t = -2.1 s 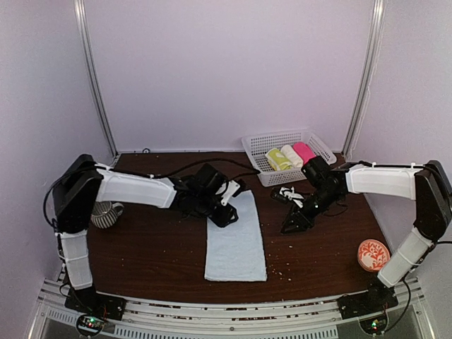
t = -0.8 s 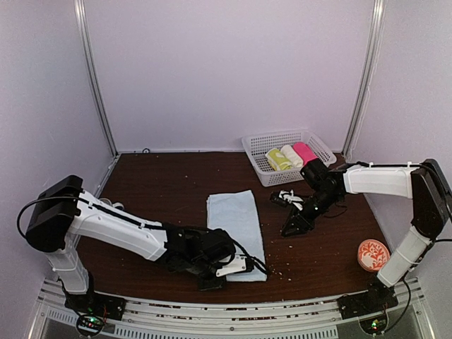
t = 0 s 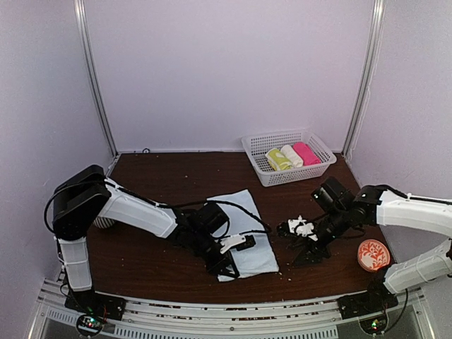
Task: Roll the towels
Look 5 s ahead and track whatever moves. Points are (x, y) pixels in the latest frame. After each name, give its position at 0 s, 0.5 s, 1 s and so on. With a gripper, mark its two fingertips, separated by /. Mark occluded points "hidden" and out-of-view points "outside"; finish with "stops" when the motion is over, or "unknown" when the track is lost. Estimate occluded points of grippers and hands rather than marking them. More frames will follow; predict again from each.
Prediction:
robot's left gripper: (237, 276)/(237, 276) (240, 278)/(240, 278) (241, 278)/(241, 278) (242, 278)/(242, 278) (238, 277)/(238, 277) (222, 269)/(224, 270) (244, 266)/(246, 278) (242, 265)/(242, 275) (243, 272)/(244, 273) (243, 271)/(243, 272) (244, 274)/(244, 275)
robot's right gripper: (292, 265)/(289, 249) (265, 283)/(261, 265) (262, 277)/(260, 269) (264, 270)/(264, 269) (264, 274)/(264, 273) (262, 271)/(262, 270) (264, 267)/(264, 266) (264, 266)/(264, 266) (265, 254)/(267, 251) (284, 210)/(284, 200) (277, 270)/(272, 254)

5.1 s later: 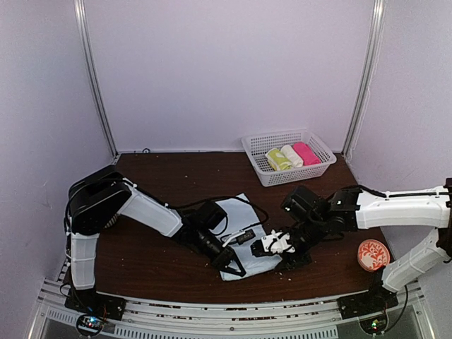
light blue towel: (242, 239) (242, 240) (242, 243) (244, 247) stops
robot's left gripper: (244, 274)/(244, 275) (244, 274)/(244, 275) (227, 257)/(230, 263) (231, 238)/(236, 254) (242, 274)/(242, 286) (245, 285)/(245, 286) (244, 278)/(244, 278) (245, 279)/(245, 279) (244, 278)/(245, 278) (232, 273)/(234, 275) (221, 246)/(225, 259)
robot's right gripper: (274, 272)/(269, 256) (260, 277)/(256, 267) (256, 283)/(255, 281) (257, 281)/(257, 280) (259, 282)/(259, 281) (262, 279)/(260, 277) (275, 180)/(274, 174) (278, 269)/(274, 259) (268, 277)/(264, 265) (264, 275)/(263, 273) (263, 270)/(263, 269)

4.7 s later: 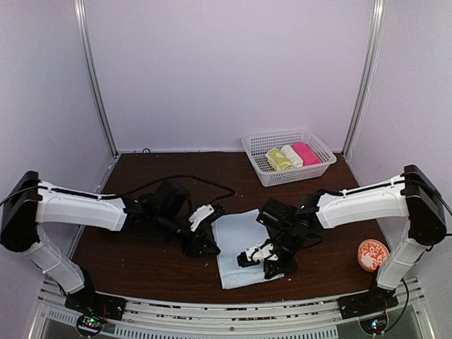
robot's left gripper: (215, 246)/(219, 253) (240, 265)/(242, 278) (245, 271)/(245, 276) (247, 278)/(247, 280) (250, 274)/(251, 275) (250, 274)/(251, 275) (249, 274)/(251, 275) (223, 244)/(227, 251) (245, 241)/(248, 257) (248, 262)/(247, 275) (249, 267)/(249, 269)
robot's right gripper: (266, 277)/(266, 275) (263, 272)/(263, 271) (264, 273)/(264, 272) (268, 207)/(268, 200) (279, 238)/(273, 221) (275, 280)/(270, 262) (266, 274)/(264, 266) (264, 270)/(263, 266) (264, 265)/(264, 264) (264, 265)/(264, 264) (267, 255)/(266, 252)

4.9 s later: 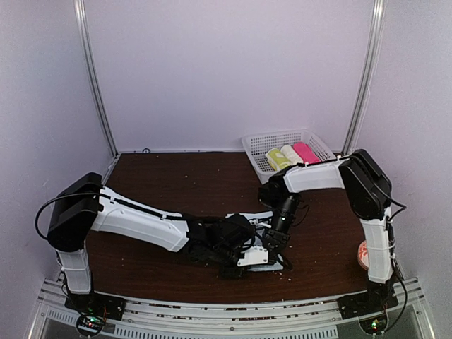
robot's left gripper: (249, 266)/(249, 268) (250, 271)/(250, 272) (253, 273)/(253, 273) (251, 270)/(251, 270) (249, 267)/(250, 267) (249, 268)/(250, 268) (235, 249)/(239, 252) (234, 234)/(239, 249) (247, 257)/(248, 273) (247, 263)/(247, 268) (247, 266)/(248, 271)
robot's right gripper: (267, 262)/(266, 259) (267, 235)/(269, 231) (259, 235)/(261, 230) (264, 189)/(266, 181) (282, 265)/(276, 248) (266, 269)/(261, 255) (263, 272)/(262, 267) (261, 268)/(261, 267) (262, 270)/(262, 269) (263, 267)/(262, 265) (257, 205)/(256, 200)

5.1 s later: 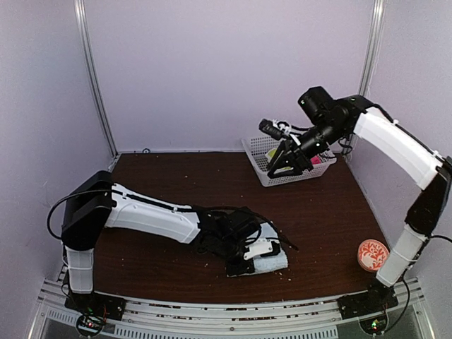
robot's left gripper: (251, 267)/(252, 272) (253, 267)/(254, 268) (253, 269)/(254, 270) (251, 268)/(253, 270) (219, 239)/(223, 245) (235, 233)/(239, 247) (248, 246)/(249, 260) (249, 253)/(249, 258) (248, 262)/(248, 265) (251, 267)/(251, 271) (253, 264)/(254, 266)
robot's right gripper: (269, 177)/(269, 170) (282, 217)/(278, 202) (278, 269)/(273, 252) (270, 267)/(267, 257) (268, 259)/(266, 254) (268, 254)/(267, 252) (269, 254)/(268, 252) (271, 254)/(269, 250) (271, 240)/(271, 236) (266, 243)/(266, 239) (273, 182)/(275, 173)

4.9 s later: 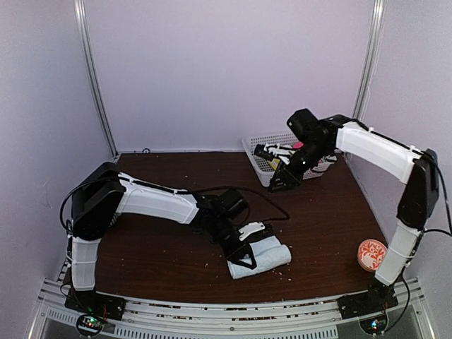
light blue towel: (258, 258) (257, 256) (256, 255) (254, 252) (252, 249) (251, 249) (252, 249) (256, 247) (262, 240) stops
robot's left gripper: (253, 265)/(254, 267) (252, 260)/(254, 261) (252, 260)/(253, 261) (225, 230)/(231, 237) (231, 240)/(234, 256) (238, 247)/(239, 263) (236, 247)/(237, 257) (241, 249)/(241, 256) (248, 245)/(249, 250) (247, 244)/(249, 248) (246, 248)/(248, 251)
robot's right gripper: (269, 191)/(272, 184) (280, 265)/(273, 249) (270, 265)/(266, 250) (262, 260)/(260, 252) (260, 254)/(259, 250) (260, 255)/(259, 251) (260, 255)/(259, 251) (274, 230)/(271, 220) (288, 190)/(287, 177) (281, 242)/(279, 229) (275, 241)/(273, 219)

